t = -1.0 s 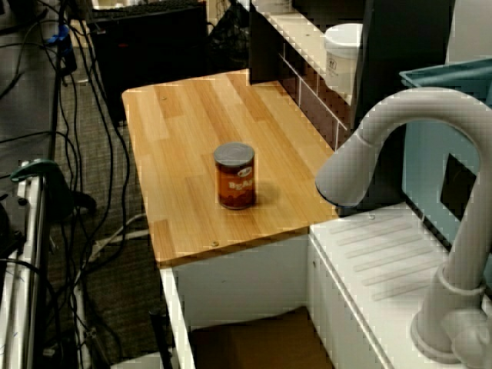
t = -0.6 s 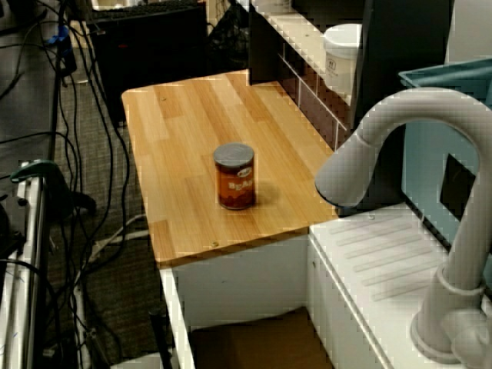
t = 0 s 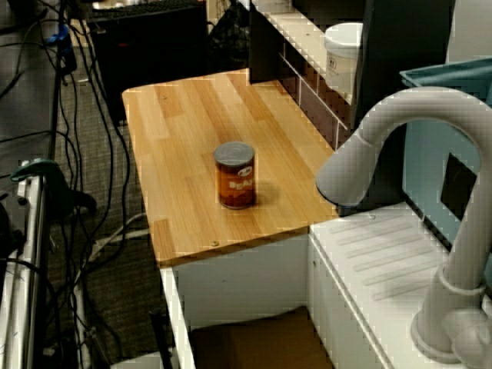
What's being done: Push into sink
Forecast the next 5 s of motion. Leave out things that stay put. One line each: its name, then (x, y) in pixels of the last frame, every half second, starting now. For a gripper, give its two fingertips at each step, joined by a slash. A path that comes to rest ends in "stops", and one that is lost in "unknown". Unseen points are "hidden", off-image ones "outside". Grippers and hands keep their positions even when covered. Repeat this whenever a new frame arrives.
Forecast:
orange can of beans: (235, 175) (235, 175) (235, 175) (235, 175) (235, 175) (235, 175) (235, 175) (235, 175) (235, 175) (237, 181) (244, 210)
black robot gripper: outside (161, 48)/(166, 48) (169, 77)/(173, 76) (171, 90)/(176, 89) (175, 108)/(180, 108) (183, 122)/(187, 121) (190, 134)/(188, 130) (192, 142)/(190, 138) (216, 142)/(214, 138) (225, 158)/(223, 153) (220, 195)/(218, 190)

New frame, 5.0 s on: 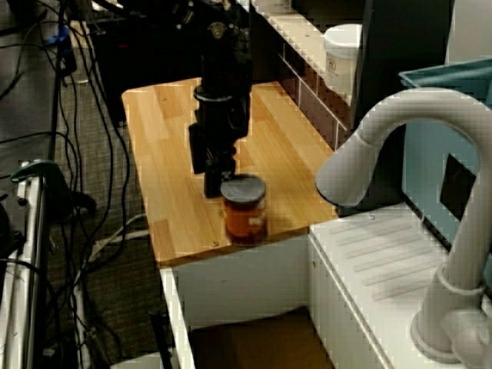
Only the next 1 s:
orange can of beans: (244, 210) (275, 312) (299, 347)
black robot gripper: (220, 195)/(218, 190) (197, 231)/(197, 225) (188, 221)/(188, 216)

